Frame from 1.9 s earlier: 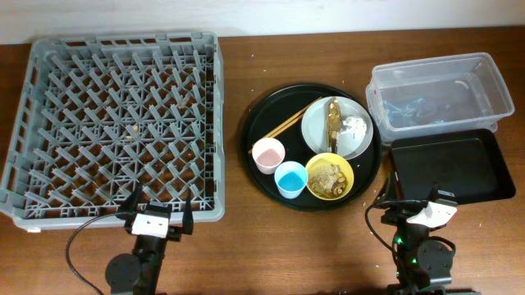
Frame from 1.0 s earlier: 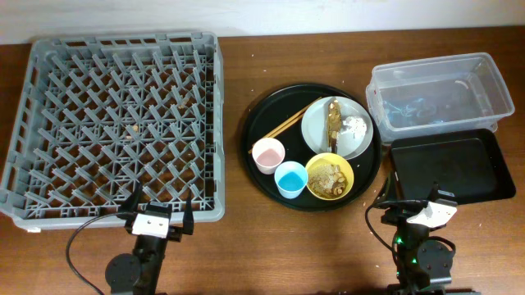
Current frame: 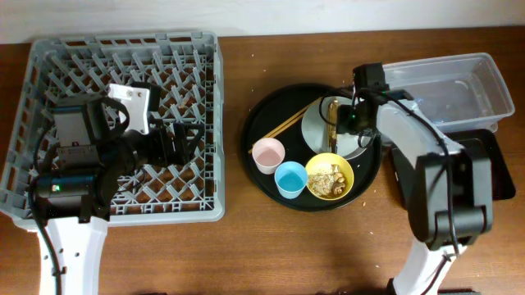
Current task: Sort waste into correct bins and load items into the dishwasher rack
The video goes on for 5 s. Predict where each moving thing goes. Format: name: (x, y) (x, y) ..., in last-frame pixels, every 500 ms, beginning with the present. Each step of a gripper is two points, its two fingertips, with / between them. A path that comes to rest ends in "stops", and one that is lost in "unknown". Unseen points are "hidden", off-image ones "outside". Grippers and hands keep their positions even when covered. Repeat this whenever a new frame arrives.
gold wrapper: (333, 125) (347, 119) (379, 106) (404, 96) (406, 94) (406, 94) hidden (406, 94) hidden (406, 94) hidden
blue cup: (290, 179) (290, 179) (290, 179) (290, 179) (286, 171) (253, 151) (163, 144) (114, 170) (105, 175) hidden (105, 175)
pink cup: (268, 156) (268, 156) (268, 156) (268, 156) (268, 156) (268, 156) (268, 156) (268, 156) (283, 120) (256, 129) (165, 134)
robot's left gripper: (163, 123)/(202, 128) (164, 126)/(203, 130) (164, 127)/(203, 131) (164, 128)/(203, 131) (171, 130)/(208, 135) (220, 124)/(224, 152) (199, 130)/(211, 134) (92, 181)/(120, 158) (146, 119)/(174, 111) (257, 125)/(258, 139) (136, 152)/(162, 145)
robot's right gripper: (340, 124)/(360, 126) (396, 82)/(397, 82) (325, 124)/(336, 126) (406, 75)/(427, 90) (298, 177)/(303, 176) (251, 117)/(251, 116) (283, 107)/(295, 98) (312, 128)/(334, 126) (283, 149)/(284, 149) (258, 116)/(258, 116) (305, 128)/(326, 124)

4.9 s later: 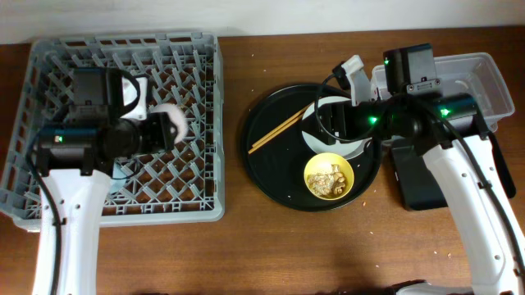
pink cup: (168, 124) (153, 175) (151, 173) stops
yellow bowl: (329, 176) (329, 176) (354, 169) (387, 160) (427, 151) (420, 161) (327, 178) (305, 180) (308, 179) stops
food scraps: (327, 181) (327, 181) (353, 174) (386, 169) (427, 173) (424, 179) (426, 176) stops
wooden chopstick: (286, 122) (286, 122) (285, 123) (285, 124) (285, 124) (285, 124) (285, 124) (285, 124) (284, 125) (283, 125) (249, 116)
robot's left gripper: (155, 134)/(180, 130) (133, 174)/(168, 163) (178, 127)/(219, 128) (178, 129)/(219, 130) (178, 129)/(219, 130) (178, 129)/(219, 130) (178, 129)/(219, 130) (261, 116)/(278, 123) (275, 121)/(286, 127) (274, 117)/(283, 124) (276, 131)/(276, 131)
robot's right gripper: (301, 125)/(322, 121) (309, 132)/(333, 130) (299, 179)/(309, 175) (381, 143)/(381, 143) (425, 144)/(425, 144) (422, 150)/(422, 150) (283, 191)/(286, 189) (347, 142)/(369, 146) stops

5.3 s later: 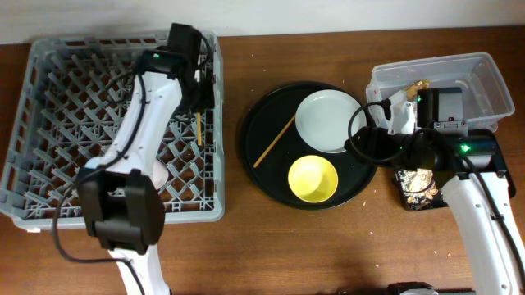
yellow bowl: (313, 179) (313, 179) (312, 179) (311, 180) (310, 181) (310, 182) (309, 182) (309, 182) hidden hidden (93, 113)
wooden chopstick: (198, 102) hidden hidden (210, 117) stops
wooden chopstick: (280, 135) (280, 135) (277, 136) (266, 134) (241, 128) (217, 122) (207, 120) stops
robot's left gripper: (200, 104)/(200, 104) (270, 108)/(282, 113) (276, 131)/(278, 132) (274, 131)/(282, 135) (208, 95)/(208, 95) (163, 75)/(189, 74) (111, 143)/(171, 145) (277, 157)/(302, 166) (226, 120)/(226, 120) (78, 112)/(78, 112) (77, 119)/(77, 119)
robot's right gripper: (346, 145)/(368, 149) (346, 144)/(368, 148) (346, 143)/(368, 148) (346, 143)/(368, 147) (346, 143)/(368, 147) (346, 142)/(369, 145) (354, 146)/(384, 142) (383, 158)/(414, 169) (383, 157)/(415, 169) (382, 157)/(415, 170) (380, 160)/(411, 173)

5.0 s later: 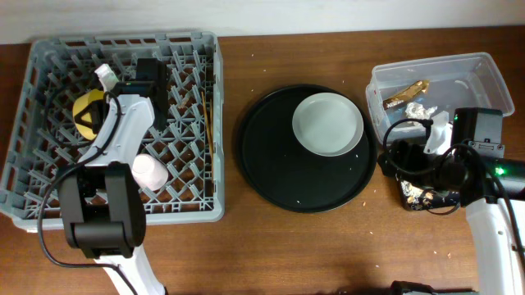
yellow bowl: (91, 114) (100, 115) hidden hidden (126, 132) stops
pale grey plate: (328, 125) (328, 125) (328, 125) (330, 125) (334, 130) (296, 125) (176, 96) (172, 110) stops
robot's left gripper: (77, 119)/(77, 119) (108, 121)/(108, 121) (104, 135)/(106, 135) (215, 89)/(237, 90) (286, 138)/(301, 140) (301, 139)/(302, 139) (129, 75)/(129, 75) (127, 100)/(168, 106) (58, 181)/(124, 163) (63, 211)/(129, 194) (63, 211)/(129, 194)
robot's right gripper: (380, 160)/(411, 173) (380, 156)/(412, 169) (380, 157)/(412, 170) (380, 157)/(412, 170) (380, 158)/(412, 171) (380, 158)/(412, 171) (380, 158)/(412, 171) (380, 157)/(412, 169) (385, 180)/(432, 171) (363, 197)/(408, 179) (348, 190)/(389, 172)

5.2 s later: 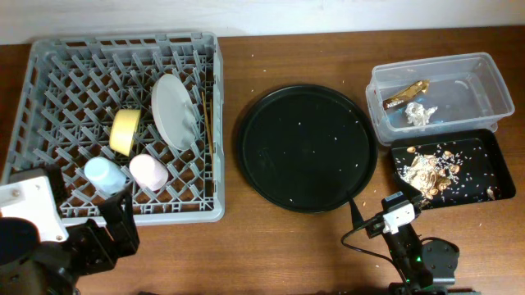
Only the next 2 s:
robot's left gripper: (62, 211)/(128, 194) (95, 187)/(144, 172) (126, 193)/(167, 183) stops

